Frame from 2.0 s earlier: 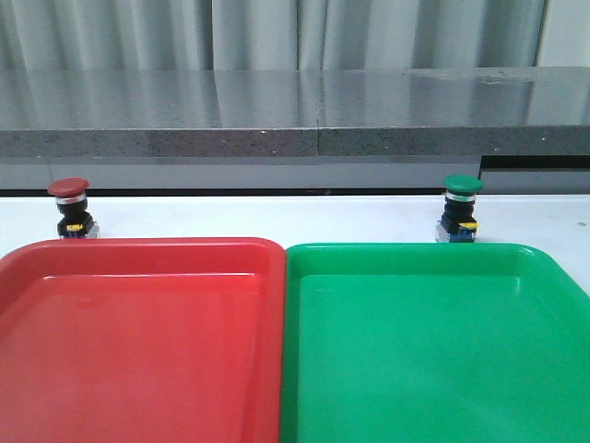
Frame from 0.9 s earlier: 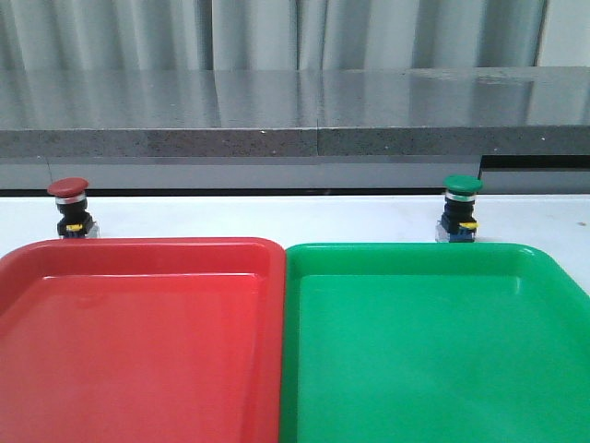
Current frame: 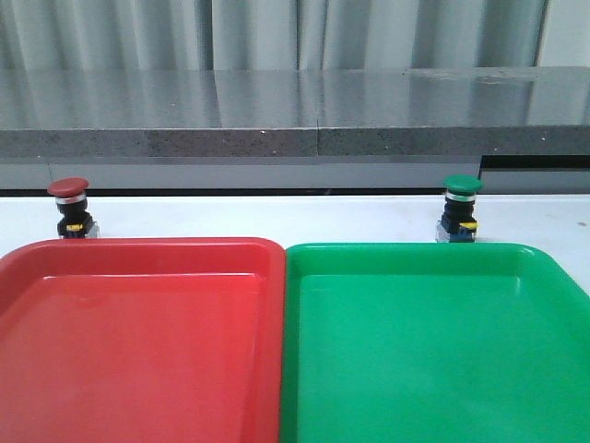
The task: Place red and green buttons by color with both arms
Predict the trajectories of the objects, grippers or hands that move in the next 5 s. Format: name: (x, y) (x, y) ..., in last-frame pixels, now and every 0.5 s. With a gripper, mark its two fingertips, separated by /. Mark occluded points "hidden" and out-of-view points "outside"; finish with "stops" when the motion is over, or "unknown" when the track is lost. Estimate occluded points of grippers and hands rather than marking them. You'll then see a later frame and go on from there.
red push button: (74, 210) (74, 210) (74, 210) (74, 210) (74, 210) (71, 211) (59, 147) (64, 138) (101, 237) (106, 275) (111, 274)
robot's left gripper: outside outside outside (54, 169)/(120, 160) (90, 231)/(149, 226) (105, 229)/(135, 226) (94, 164)/(122, 161) (98, 152)/(130, 146) (136, 241)/(169, 236) (142, 291)/(174, 288) (127, 304)/(190, 299)

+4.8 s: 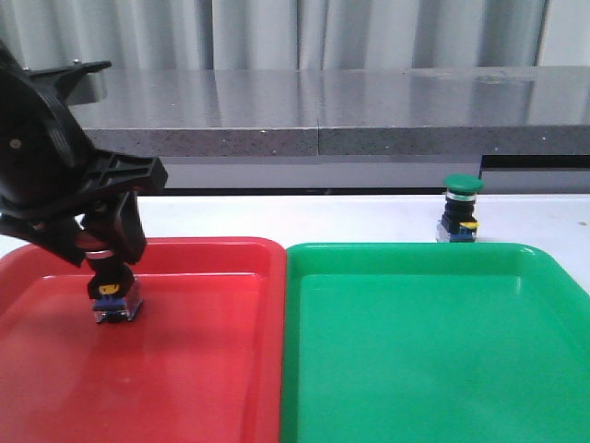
robot's left gripper: (142, 293)/(181, 289) (125, 279)/(191, 272) (28, 117)/(98, 102) outside outside stops

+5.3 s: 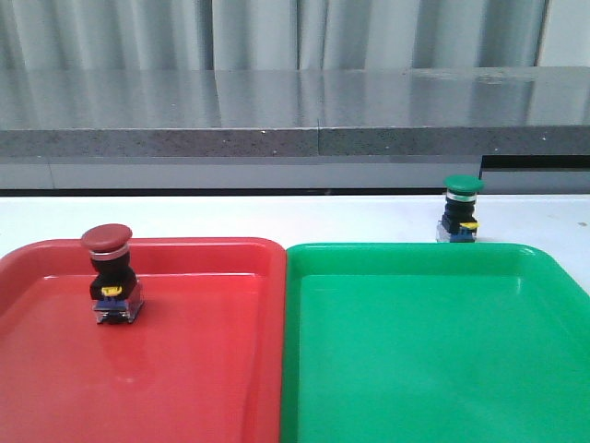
green push button: (459, 210) (459, 210) (459, 210) (459, 210) (459, 210) (459, 210) (459, 210) (459, 210) (461, 207) (474, 169) (476, 165)
robot's right gripper: outside outside outside outside outside outside (465, 71)/(532, 77) (437, 168)/(496, 171) (443, 190)/(477, 193) (451, 144)/(486, 147) (465, 134)/(508, 141)

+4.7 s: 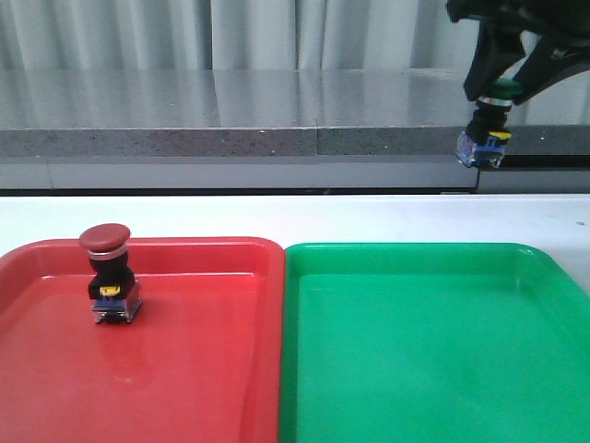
green push button: (489, 124) (468, 192) (455, 247) (449, 269) stops
robot's right gripper: (465, 98)/(503, 103) (448, 185)/(492, 192) (430, 228)/(472, 235) (423, 239)/(480, 248) (417, 193)/(481, 206) (489, 20)/(560, 30) outside outside stops

